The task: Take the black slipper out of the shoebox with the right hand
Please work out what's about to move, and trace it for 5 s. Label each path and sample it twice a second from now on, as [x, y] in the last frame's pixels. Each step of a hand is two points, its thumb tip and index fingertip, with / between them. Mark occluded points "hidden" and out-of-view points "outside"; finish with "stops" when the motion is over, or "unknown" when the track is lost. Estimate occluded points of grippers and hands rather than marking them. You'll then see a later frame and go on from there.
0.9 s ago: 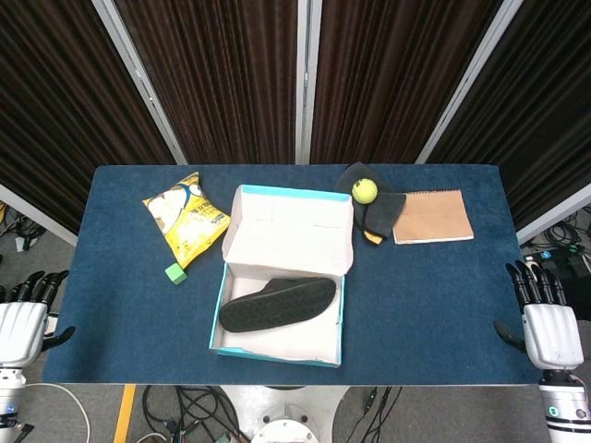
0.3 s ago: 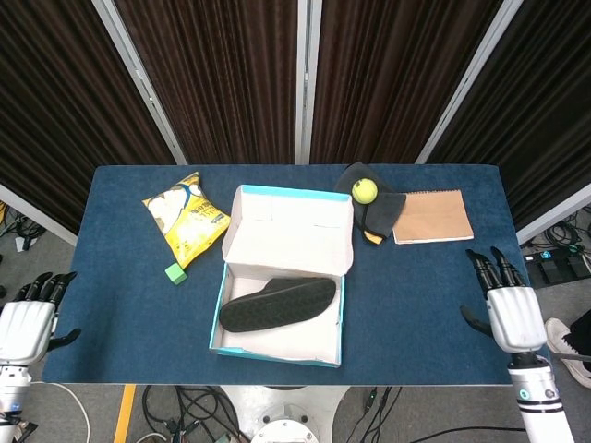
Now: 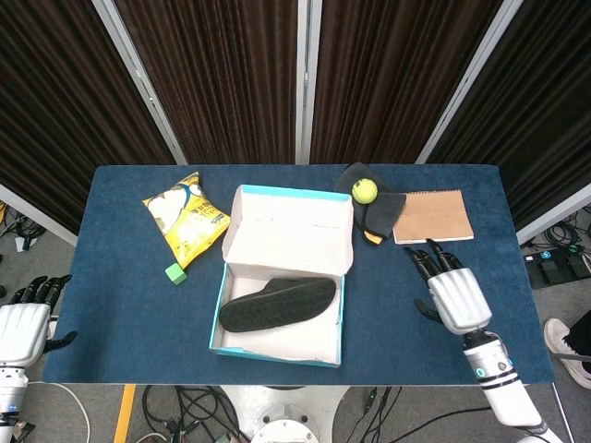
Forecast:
black slipper: [278, 305] [278, 305] [278, 305] [278, 305] [278, 305] [278, 305] [279, 307] [279, 305] [279, 303] [289, 311] [289, 318]
open turquoise shoebox: [283, 274] [283, 274] [283, 274] [283, 274] [283, 274] [283, 274] [283, 274] [287, 275] [291, 275] [297, 282] [295, 289]
left robot hand: [76, 333]/[70, 276] [69, 334]/[65, 278] [66, 334]/[62, 276] [61, 336]/[56, 279] [55, 339]/[51, 282] [53, 341]/[48, 288] [53, 342]/[49, 289] [55, 342]/[51, 290] [58, 343]/[56, 291] [63, 344]/[61, 292] [66, 344]/[64, 291]
right robot hand: [416, 301]/[405, 248] [345, 312]/[315, 269] [297, 317]/[270, 280] [272, 318]/[244, 285] [263, 314]/[239, 284] [264, 317]/[240, 293] [267, 318]/[249, 295] [266, 313]/[251, 294] [267, 310]/[252, 292] [275, 316]/[260, 300] [275, 323]/[259, 308]

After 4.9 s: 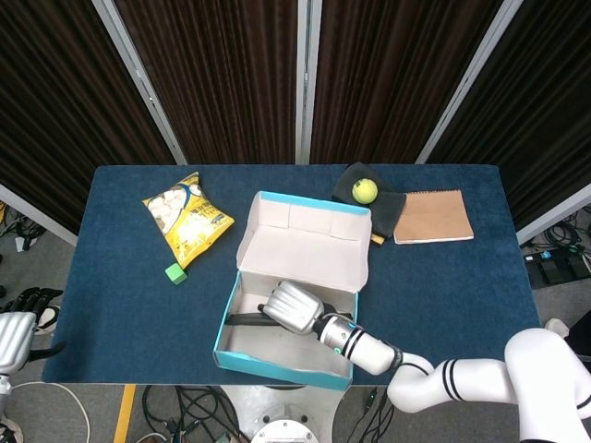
black slipper: [288, 317] [292, 319] [294, 310] [298, 308] [299, 312] [294, 301] [306, 278] [387, 246] [450, 240] [422, 254] [425, 264]
open turquoise shoebox: [295, 289] [298, 289] [300, 282] stops
left robot hand: [65, 344]/[63, 292] [70, 342]/[67, 291] [71, 343]/[70, 291] [72, 344]/[71, 292] [74, 344]/[73, 292] [75, 343]/[74, 292] [78, 341]/[76, 291] [83, 341]/[82, 290] [89, 342]/[89, 292] [86, 345]/[88, 293] [88, 340]/[89, 289]
right robot hand: [274, 322]/[259, 307] [277, 325]/[262, 311] [279, 317]/[264, 304] [281, 315]/[267, 303] [281, 318]/[269, 307] [281, 309]/[268, 295] [300, 287]/[286, 270] [387, 256]/[375, 232] [456, 255]/[454, 223] [429, 258]/[424, 229] [441, 268]/[439, 217]

